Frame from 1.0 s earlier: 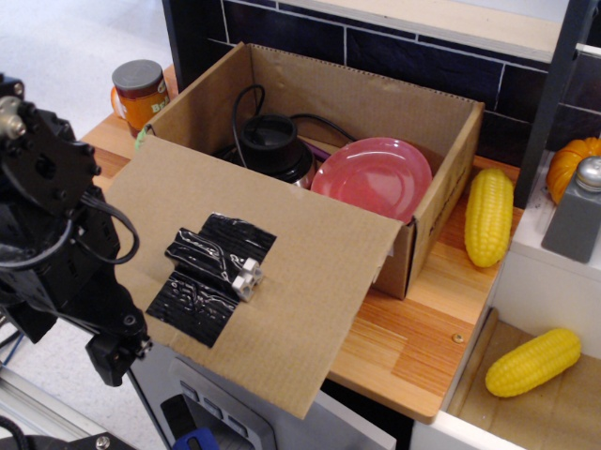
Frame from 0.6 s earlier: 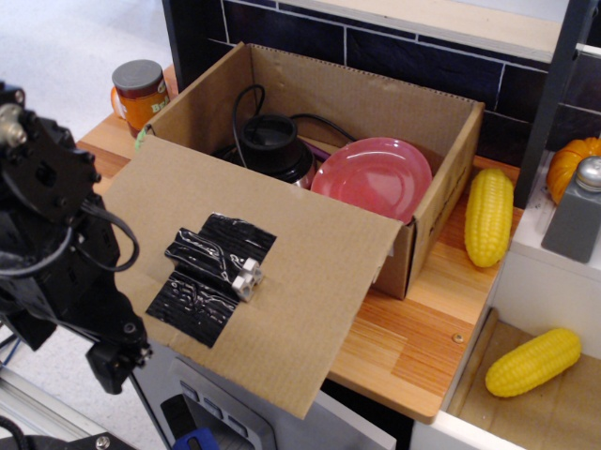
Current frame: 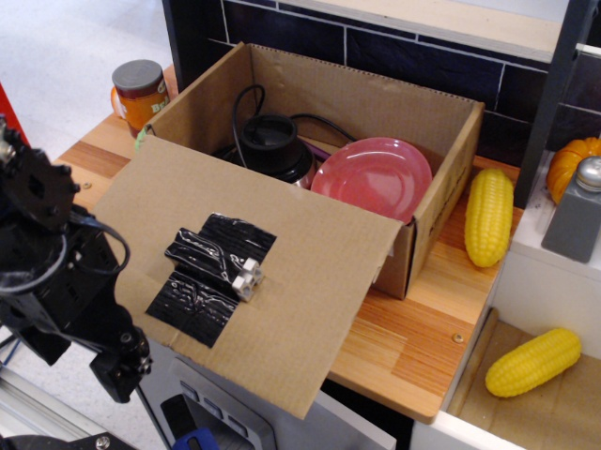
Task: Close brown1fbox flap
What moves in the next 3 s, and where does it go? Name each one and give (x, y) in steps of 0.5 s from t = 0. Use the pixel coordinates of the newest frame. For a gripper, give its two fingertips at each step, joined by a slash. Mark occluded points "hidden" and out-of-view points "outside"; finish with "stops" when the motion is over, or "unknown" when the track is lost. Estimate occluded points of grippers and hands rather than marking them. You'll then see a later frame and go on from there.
brown cardboard box flap: (235, 258) (235, 254) (236, 234) (236, 214) (239, 171) (277, 104) (297, 71)
black robot gripper: (51, 364)/(122, 401) (57, 368)/(124, 406) (55, 320)/(125, 361) (53, 271)/(125, 315) (56, 182)/(132, 234) (121, 76)/(186, 132) (177, 42)/(231, 95)

